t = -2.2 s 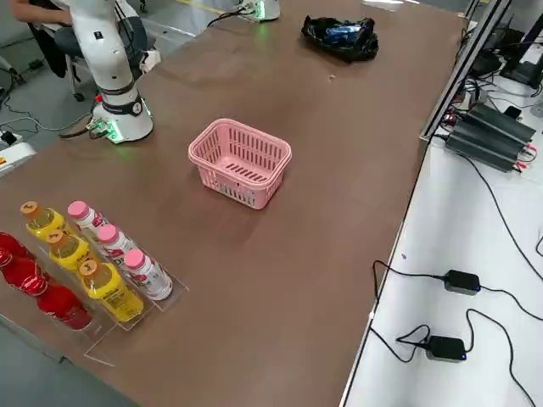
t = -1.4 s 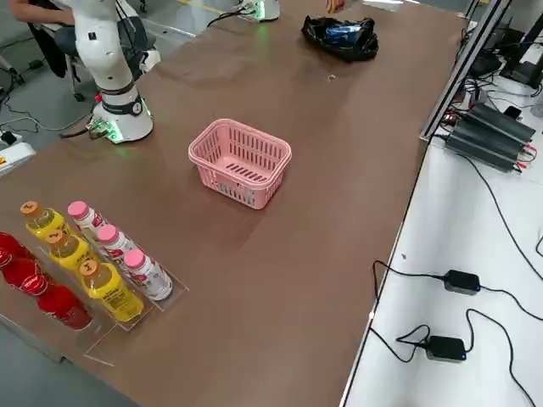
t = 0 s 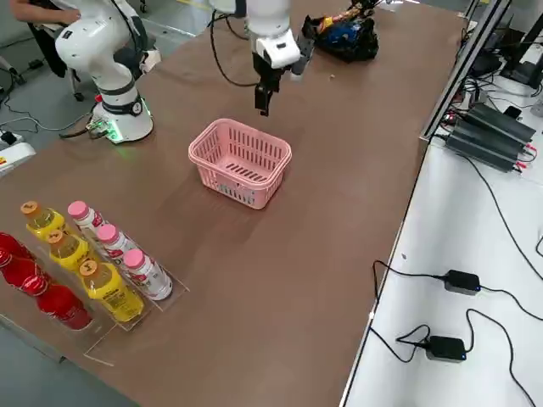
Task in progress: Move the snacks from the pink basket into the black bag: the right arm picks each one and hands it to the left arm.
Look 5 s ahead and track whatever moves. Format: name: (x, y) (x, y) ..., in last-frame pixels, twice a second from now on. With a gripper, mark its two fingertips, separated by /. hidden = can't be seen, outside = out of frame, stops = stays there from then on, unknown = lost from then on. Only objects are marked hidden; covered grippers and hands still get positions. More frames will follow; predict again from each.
robot's left gripper: (354, 16)/(349, 8) (374, 7)/outside outside outside outside outside stops
robot's right gripper: (265, 114)/(275, 92) (253, 144)/(262, 123) (253, 155)/(262, 134) (253, 167)/(261, 148) (251, 170)/(257, 151) (248, 172)/(253, 153) (237, 183)/(246, 165) (237, 187)/(246, 169) (239, 189)/(248, 172) (240, 189)/(248, 174) (242, 188)/(247, 178)

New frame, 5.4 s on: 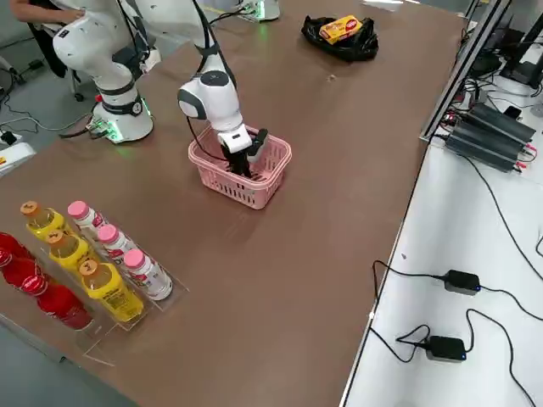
teal snack packet: (240, 185) (241, 181) (243, 176) (244, 174) (244, 173) (245, 173) (247, 164) (249, 153) (251, 142) (260, 123) (269, 104)
robot's right gripper: (241, 188)/(248, 176) (242, 187)/(248, 176) (244, 186)/(249, 176) (247, 181)/(249, 177) (248, 179)/(249, 178) (247, 175)/(247, 174) (249, 167)/(249, 166) (254, 150)/(254, 149) (254, 138)/(254, 138) (263, 112)/(264, 111) (270, 101)/(271, 100)

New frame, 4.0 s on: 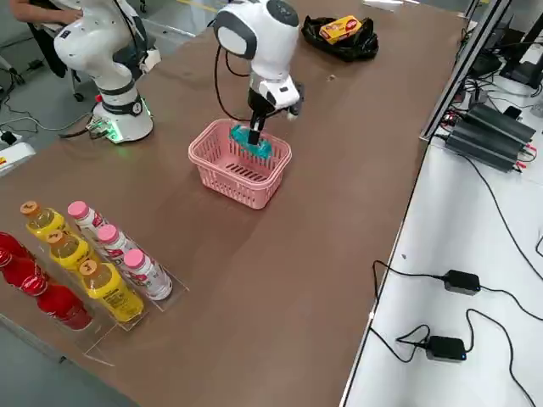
teal snack packet: (251, 142) (260, 123) (269, 104) (278, 86) (290, 72) (303, 59) (315, 46) (321, 37) (327, 28) (327, 20) (328, 17)
robot's right gripper: (254, 138)/(254, 138) (263, 112)/(264, 111) (270, 101)/(271, 100) (282, 83)/(282, 83) (295, 60)/(296, 59) (309, 49)/(310, 48) (318, 36)/(319, 36) (327, 24)/(328, 23) (335, 15)/(335, 15) (335, 8)/(336, 8) (335, 4)/(336, 4)

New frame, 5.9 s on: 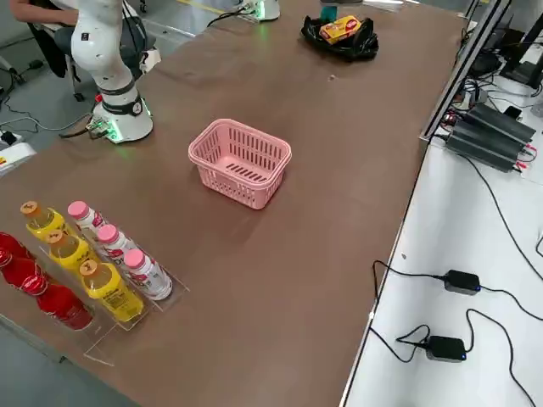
robot's left gripper: outside outside outside outside outside outside outside (346, 0)/outside outside outside outside
robot's right gripper: (335, 2)/(336, 2) (335, 1)/(336, 1) outside (323, 8)/(347, 5) (318, 37)/(336, 25) (320, 60)/(333, 45) (302, 89)/(313, 71) (280, 94)/(291, 74) (246, 76)/(262, 57) (237, 90)/(255, 71) (234, 88)/(252, 70)

